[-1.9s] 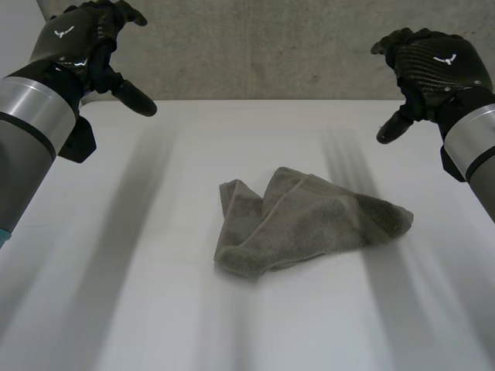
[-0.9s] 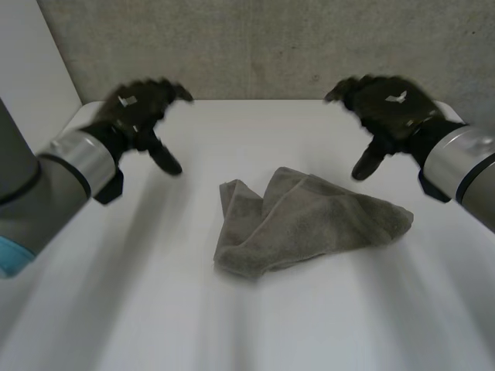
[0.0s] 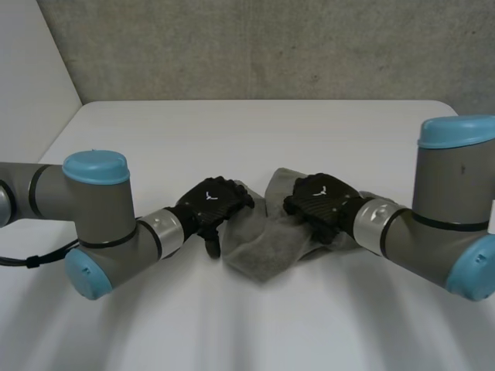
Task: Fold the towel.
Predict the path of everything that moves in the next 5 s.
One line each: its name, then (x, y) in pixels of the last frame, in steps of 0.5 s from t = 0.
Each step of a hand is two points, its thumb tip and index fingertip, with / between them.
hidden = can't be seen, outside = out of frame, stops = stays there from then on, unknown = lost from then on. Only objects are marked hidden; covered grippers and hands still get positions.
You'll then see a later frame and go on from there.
gray towel: (303, 223) (316, 219) (319, 219) (330, 215) (340, 211) (335, 221) (326, 234) (328, 230) (257, 127) (238, 178) (250, 231)
left robot hand: (214, 255)/(252, 205) (227, 251)/(265, 203) (254, 243)/(278, 209) (260, 242)/(279, 215) (266, 240)/(280, 221) (258, 243)/(270, 229) (246, 248)/(258, 237) (243, 256)/(254, 247) (180, 95)/(193, 84) (185, 176)/(197, 167) (202, 264)/(213, 256)
right robot hand: (317, 240)/(288, 209) (353, 201)/(340, 177) (360, 199)/(350, 176) (373, 194)/(365, 171) (386, 189)/(381, 166) (388, 220)/(371, 185) (387, 260)/(354, 211) (381, 228)/(357, 206) (364, 107)/(350, 75) (366, 182)/(337, 147) (374, 261)/(330, 221)

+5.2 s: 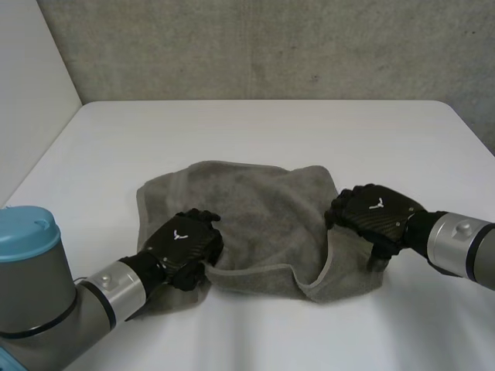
gray towel: (254, 233) (255, 233) (259, 226) (261, 224) (261, 218) (261, 145) (265, 140) (267, 194) (265, 210) (271, 200) (270, 193)
left robot hand: (203, 270)/(213, 262) (204, 271)/(215, 265) (214, 277)/(227, 260) (220, 278)/(230, 261) (196, 240)/(205, 225) (156, 114)/(164, 97) (147, 113)/(156, 97) (155, 206)/(165, 191) (156, 249)/(164, 232) (138, 218)/(145, 201) (111, 166)/(117, 151)
right robot hand: (375, 267)/(329, 226) (344, 256)/(325, 244) (379, 221)/(365, 206) (397, 209)/(384, 199) (402, 212)/(390, 194) (418, 103)/(405, 93) (409, 105)/(398, 93) (393, 191)/(382, 174) (393, 209)/(382, 193) (408, 198)/(396, 181) (425, 178)/(409, 157)

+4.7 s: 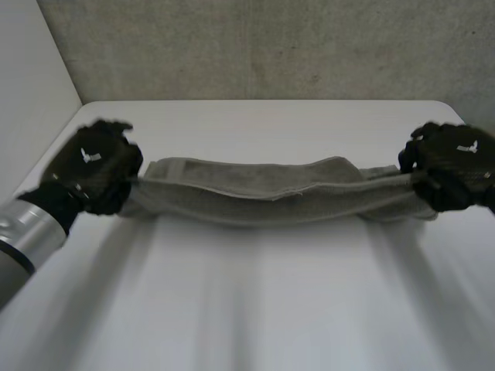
gray towel: (275, 192) (267, 193) (272, 212) (277, 231) (277, 230) (269, 230) (275, 232) (288, 228) (287, 229) stops
left robot hand: (128, 189)/(135, 172) (101, 151)/(106, 137) (113, 166)/(120, 153) (126, 181)/(134, 169) (125, 177)/(133, 166) (111, 166)/(120, 155) (126, 169)/(134, 160) (147, 169)/(155, 161) (149, 190)/(163, 166) (150, 212)/(171, 172) (152, 233)/(179, 178)
right robot hand: (417, 188)/(405, 170) (431, 172)/(412, 148) (431, 197)/(411, 172) (431, 222)/(411, 196) (428, 233)/(403, 190) (429, 217)/(411, 198) (432, 210)/(416, 193) (423, 197)/(411, 182) (427, 224)/(413, 204) (431, 250)/(415, 226) (435, 277)/(418, 248)

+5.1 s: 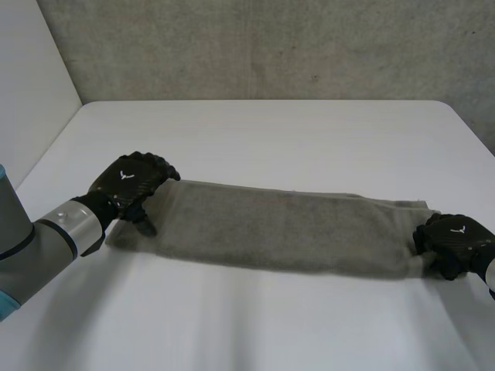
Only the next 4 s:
gray towel: (288, 233) (371, 240) (329, 232) (320, 234) (311, 237) (306, 238) (302, 237) (258, 238) (258, 243)
left robot hand: (152, 233)/(179, 178) (150, 235)/(176, 179) (150, 234)/(176, 178) (181, 254)/(205, 206) (212, 273)/(234, 235) (229, 288)/(250, 254) (216, 277)/(240, 231) (169, 220)/(190, 148) (186, 209)/(205, 136)
right robot hand: (432, 267)/(419, 251) outside (334, 155)/(314, 127) (354, 201)/(335, 175) (374, 247)/(355, 222) (387, 273)/(370, 250) (392, 254)/(379, 233) (236, 255)/(207, 228) (288, 241)/(244, 188)

